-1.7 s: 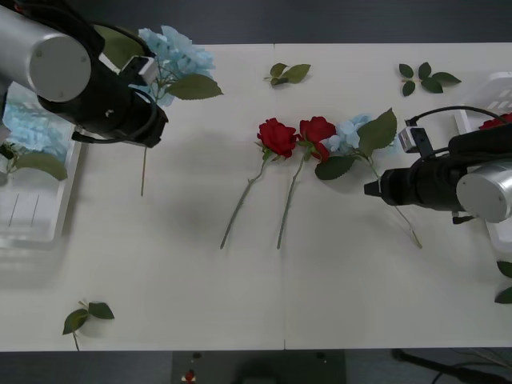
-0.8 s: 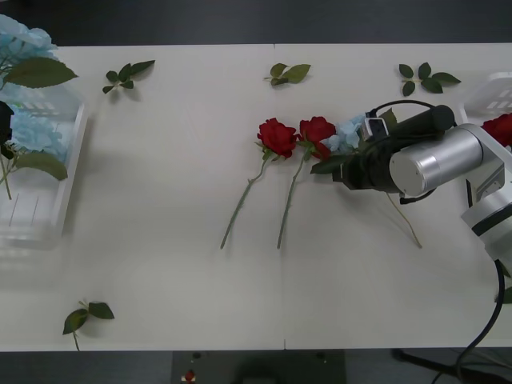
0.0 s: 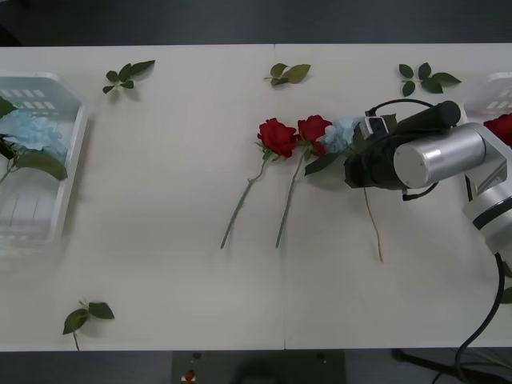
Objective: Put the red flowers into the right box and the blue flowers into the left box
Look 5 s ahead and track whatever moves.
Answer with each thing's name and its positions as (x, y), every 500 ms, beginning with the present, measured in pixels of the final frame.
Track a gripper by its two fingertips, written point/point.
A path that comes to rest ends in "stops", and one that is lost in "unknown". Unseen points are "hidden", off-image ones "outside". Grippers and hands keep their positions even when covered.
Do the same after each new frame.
blue hydrangea flower: (355, 163) (332, 119) (309, 75) (251, 53) (178, 45) (149, 38) (152, 36) (154, 36) stops
robot's left gripper: outside outside outside outside (23, 131)/outside (59, 145)/(47, 137) (81, 148)/(86, 139) (140, 149)/(141, 139) (164, 148)/(163, 146) (165, 143)/(165, 143) (164, 142)/(164, 142)
robot's right gripper: (356, 175)/(356, 175) (390, 137)/(390, 137) (337, 93)/(337, 93) (225, 55)/(226, 55) (162, 53)/(162, 53) (130, 41)/(131, 42) (132, 36)/(132, 36) (133, 39)/(134, 39) (134, 39)/(134, 39) (133, 39)/(134, 39) (117, 34)/(145, 49)

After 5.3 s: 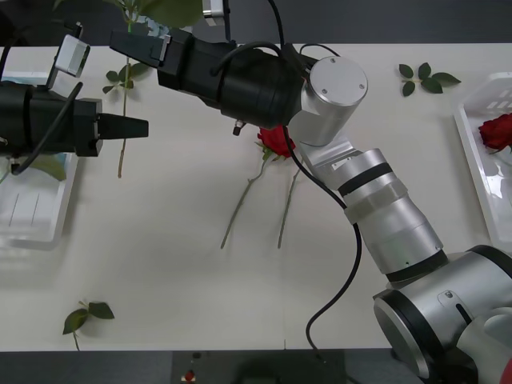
blue hydrangea flower: (132, 30) (52, 29) hidden hidden hidden (9, 123) (21, 128) stops
robot's left gripper: (145, 127)/(145, 127) (50, 119)/(50, 119) outside outside outside outside outside outside (64, 159)/(24, 144) (139, 177)/(101, 164) (196, 171)/(160, 158)
robot's right gripper: (113, 35)/(145, 52) (197, 73)/(216, 77) (313, 137)/(333, 133) (307, 157)/(346, 159) (295, 153)/(339, 165) (299, 162)/(341, 175) (282, 165)/(321, 179) (283, 155)/(318, 171) (291, 160)/(323, 176) (291, 168)/(315, 178) (302, 173)/(306, 174)

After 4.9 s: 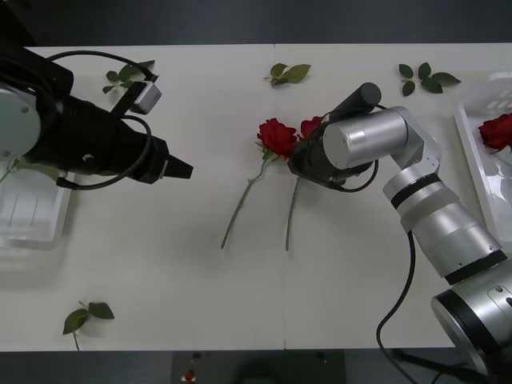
red rose: (310, 167) (323, 159) (334, 147) hidden hidden hidden hidden hidden hidden hidden hidden
red rose: (262, 168) (262, 168) (262, 168) (262, 168) (262, 168) (261, 168) (260, 167) (258, 167) (252, 164) (250, 156) (267, 136)
robot's left gripper: (188, 171)/(152, 159) (199, 181)/(162, 161) (244, 163)/(208, 145) (266, 171)/(230, 154) (272, 173)/(239, 155) (267, 172)/(236, 155) (261, 172)/(234, 156) (258, 177)/(234, 160) (251, 172)/(241, 165) (253, 166)/(253, 166) (262, 145)/(262, 145)
robot's right gripper: (300, 171)/(308, 175) (307, 164)/(307, 164) (375, 129)/(375, 129) (510, 85)/(510, 84) outside outside outside outside (470, 134)/(510, 126) (420, 120)/(444, 125) (396, 148)/(402, 149)

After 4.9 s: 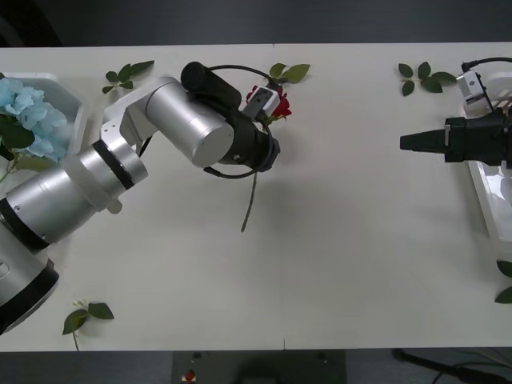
red rose: (265, 140) (278, 119) (291, 98) (291, 84) (290, 70) (290, 64) (290, 64) (291, 59) (290, 59) (289, 59) (369, 63)
robot's left gripper: (265, 151)/(265, 151) (268, 137)/(268, 137) (300, 113)/(300, 113) (308, 87)/(308, 87) (300, 70)/(300, 70) (300, 70)/(300, 70) (300, 70)/(300, 70) (300, 70)/(300, 70) (303, 73)/(298, 68) (305, 75)/(296, 66) (302, 75)/(294, 66)
robot's right gripper: (402, 142)/(412, 145) (380, 151)/(370, 147) (381, 181)/(361, 178) (350, 179)/(326, 174) (336, 165)/(303, 157) (288, 159)/(266, 150) (256, 143)/(242, 137) (246, 143)/(245, 142) (246, 139)/(245, 139) (246, 138)/(245, 138) (290, 151)/(290, 151)

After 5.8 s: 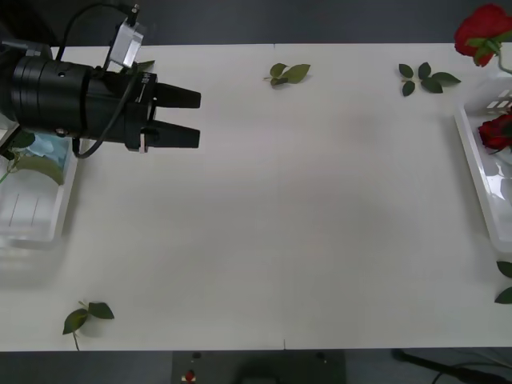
robot's left gripper: (198, 135)/(200, 101) (148, 139)/(161, 106) (130, 117)/(141, 90) (123, 126)/(132, 96) (125, 122)/(134, 93) stops
robot's right gripper: (503, 131)/(505, 131) outside outside outside outside outside (437, 140)/(451, 140) (336, 168)/(336, 145) (261, 133)/(259, 111) (252, 119)/(255, 98) (250, 125)/(253, 103)

